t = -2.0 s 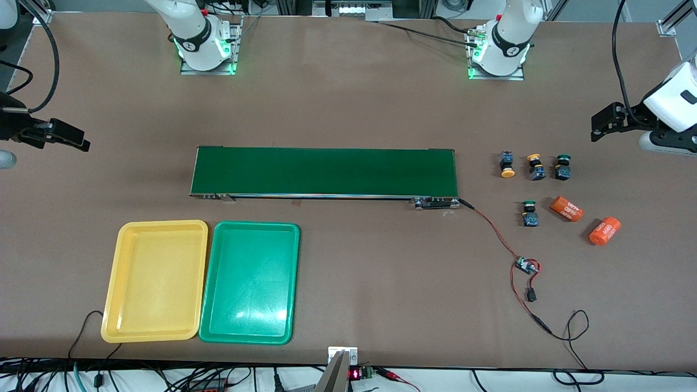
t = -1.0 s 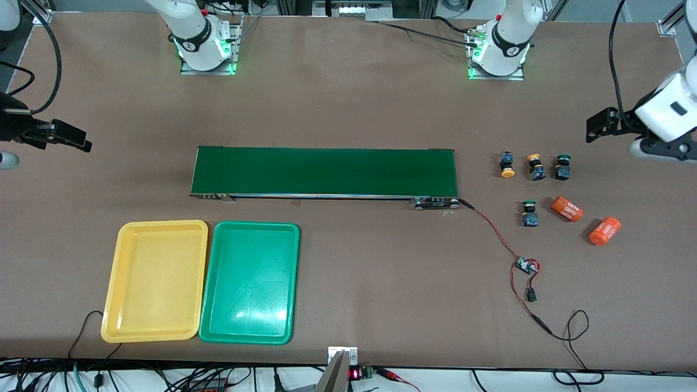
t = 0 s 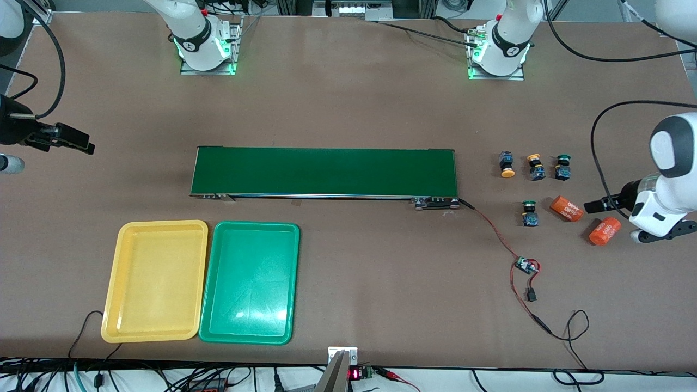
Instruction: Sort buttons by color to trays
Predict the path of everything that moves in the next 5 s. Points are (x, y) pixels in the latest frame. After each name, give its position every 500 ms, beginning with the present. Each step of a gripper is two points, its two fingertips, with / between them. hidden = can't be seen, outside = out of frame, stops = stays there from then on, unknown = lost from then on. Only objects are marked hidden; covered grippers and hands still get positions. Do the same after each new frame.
orange cylinder: (566, 208) (566, 208) (566, 209) (573, 213) (587, 216) hidden hidden (433, 171) (423, 172) (417, 172) (409, 171)
robot's left gripper: (587, 207)/(619, 199) (567, 220)/(592, 208) (558, 218)/(578, 207) (565, 219)/(578, 213) (561, 208)/(577, 207) (506, 173)/(518, 184) (460, 165)/(464, 181) (429, 161)/(430, 177) (423, 163)/(423, 184) (441, 155)/(446, 184) (482, 171)/(503, 197)

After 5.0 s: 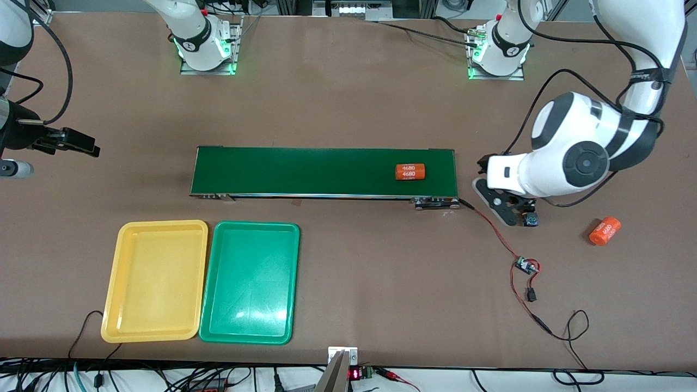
orange cylinder: (409, 171) (403, 171) (396, 171) (389, 171) (383, 171) (376, 171) (370, 170) (362, 169) (356, 168) (349, 168) (343, 168)
green push button: (529, 213) (529, 213) (529, 213) (529, 213) (529, 213) (531, 214) (534, 217) (538, 211) (518, 200) (482, 187) (446, 175)
robot's left gripper: (481, 171)/(503, 197) (504, 180)/(538, 195) (543, 193)/(580, 196) (535, 215)/(568, 215) (528, 219)/(556, 219) (521, 217)/(545, 216) (526, 220)/(538, 220) (531, 216)/(544, 216) (507, 205)/(521, 204) (479, 197)/(493, 197) (444, 182)/(458, 181)
robot's right gripper: (56, 151)/(96, 153) (59, 151)/(99, 153) (60, 151)/(100, 153) (60, 151)/(100, 153) (60, 151)/(101, 153) (51, 151)/(93, 154) (33, 150)/(75, 155) (24, 154)/(67, 159) (15, 152)/(58, 159) stops

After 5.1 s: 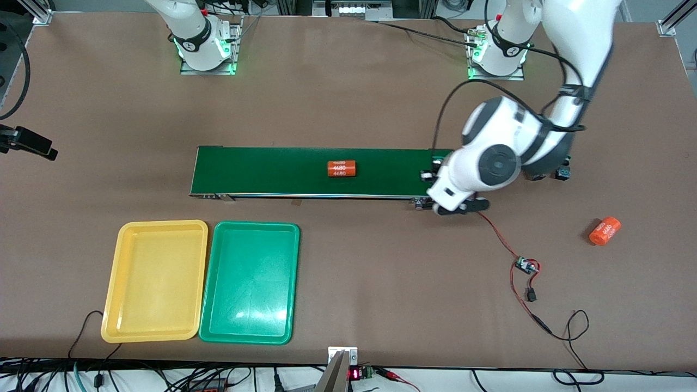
orange cylinder: (341, 168) (335, 168) (329, 168) (321, 168) (314, 168) (308, 168) (301, 168) (294, 168) (287, 168) (280, 168) (273, 168)
green push button: (436, 171) (418, 170) (401, 170) (396, 169) (388, 169) (381, 169) (375, 169) (368, 169) (361, 169) (354, 169) (347, 169)
robot's left gripper: (428, 174)/(441, 173) (396, 170)/(408, 168) (397, 176)/(418, 173) (459, 192)/(493, 187) (527, 205)/(562, 208) (552, 189)/(584, 196) (568, 165)/(598, 174) (551, 168)/(578, 178) stops
robot's right gripper: (10, 149)/(54, 156) (15, 150)/(57, 158) (42, 161)/(86, 167) (49, 162)/(89, 167) (56, 159)/(96, 165) (71, 156)/(111, 159) (89, 131)/(125, 134) (114, 120)/(149, 122) (189, 128)/(223, 132) (213, 135)/(246, 139) (209, 137)/(242, 143)

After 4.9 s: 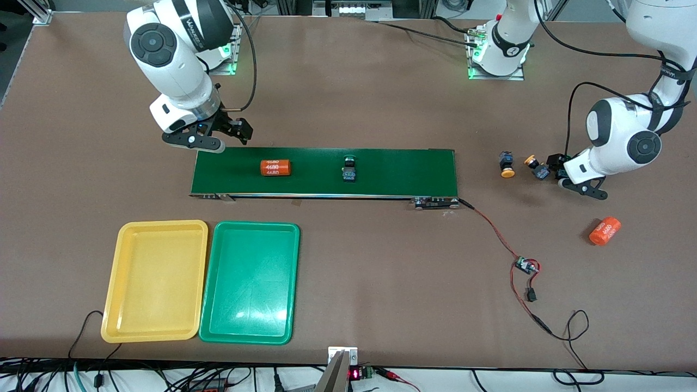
orange cylinder: (274, 168) (267, 167) (260, 167) (254, 167) (248, 167) (241, 167) (233, 167) (226, 167) (220, 166) (213, 166) (210, 166)
green push button: (348, 169) (341, 169) (334, 169) (328, 169) (321, 169) (314, 168) (307, 168) (300, 168) (294, 168) (289, 168) (268, 184)
green push button: (562, 167) (562, 167) (565, 166) (543, 161) (458, 160) (412, 163) (409, 167) (403, 167) (397, 167) (390, 167) (384, 167)
robot's left gripper: (551, 166)/(577, 175) (553, 168)/(569, 174) (560, 170)/(572, 174) (538, 163)/(551, 168) (449, 167)/(462, 169) (407, 170)/(421, 170) (437, 171)/(467, 168) (497, 171)/(528, 165) (490, 165)/(518, 166) (492, 163)/(519, 165) (498, 161)/(509, 162)
robot's right gripper: (210, 137)/(243, 142) (202, 140)/(234, 147) (204, 142)/(237, 150) (211, 145)/(243, 152) (241, 152)/(272, 158) (263, 153)/(293, 158) (267, 157)/(296, 162) (279, 158)/(308, 162) (281, 165)/(309, 168) (284, 171)/(297, 172) (267, 189)/(281, 190)

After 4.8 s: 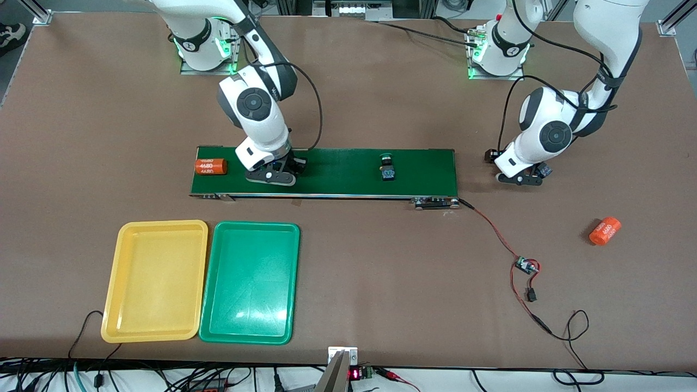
orange cylinder: (210, 166) hidden hidden hidden hidden hidden (164, 187) stops
green push button: (286, 168) (247, 202) (238, 225) (236, 236) (240, 239) (243, 243) stops
green push button: (387, 167) (380, 167) (374, 167) (367, 167) (361, 167) (354, 167) (348, 167) (342, 167) (336, 167) (328, 167) (323, 167)
yellow push button: hidden hidden hidden hidden hidden hidden (406, 171) (400, 171) (394, 171) (387, 171) (381, 171)
robot's left gripper: (491, 160)/(512, 162) (502, 164)/(512, 165) (463, 166)/(473, 167) (420, 166)/(430, 167) (418, 170)/(445, 170) (466, 160)/(499, 154) (521, 167)/(553, 166) (554, 168)/(585, 159) (541, 178)/(565, 165) (531, 177)/(553, 164) (532, 172)/(542, 166)
robot's right gripper: (281, 174)/(294, 175) (240, 207)/(256, 208) (227, 233)/(241, 232) (228, 246)/(242, 244) (234, 248)/(251, 246) (225, 246)/(255, 242) (228, 205)/(259, 205) (264, 165)/(294, 168) (270, 157)/(300, 160) (277, 162)/(307, 166) (286, 162)/(315, 166)

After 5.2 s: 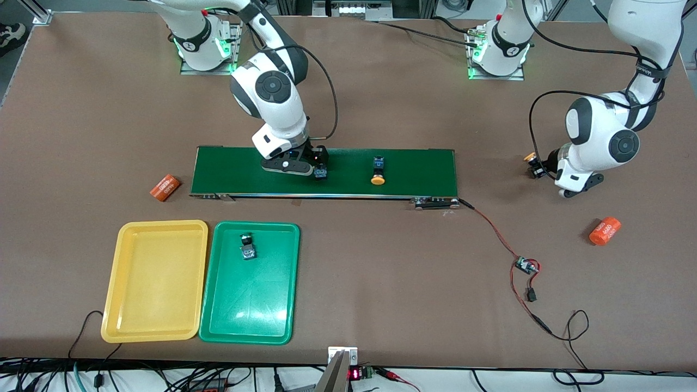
green push button: (320, 167) (316, 165) (312, 163) (305, 172) (287, 199) (278, 218) (269, 238) (269, 244) stops
yellow push button: (378, 171) (371, 171) (365, 171) (358, 171) (351, 171) (344, 170) (336, 170) (329, 170) (321, 170) (314, 170) (309, 170)
yellow push button: (536, 164) (487, 164) (437, 163) (401, 163) (396, 167) (388, 167) (381, 167) (374, 167) (367, 167) (360, 167) (355, 167)
orange cylinder: (604, 230) (604, 230) (604, 230) (604, 230) (604, 230) (604, 230) (604, 230) (604, 230) (604, 230) (594, 231) (583, 232)
robot's left gripper: (530, 171)/(541, 166) (504, 179)/(517, 176) (426, 171)/(439, 171) (397, 170)/(412, 169) (415, 169)/(445, 166) (512, 177)/(544, 175) (572, 202)/(604, 215) (592, 215)/(620, 234) (589, 221)/(616, 240) (595, 229)/(609, 239) (551, 221)/(561, 235)
robot's right gripper: (289, 163)/(318, 166) (291, 163)/(320, 166) (290, 166)/(318, 168) (296, 171)/(310, 172) (273, 205)/(287, 205) (247, 237)/(262, 236) (260, 245)/(274, 244) (253, 246)/(279, 244) (247, 234)/(277, 232) (256, 184)/(287, 185) (274, 165)/(304, 168)

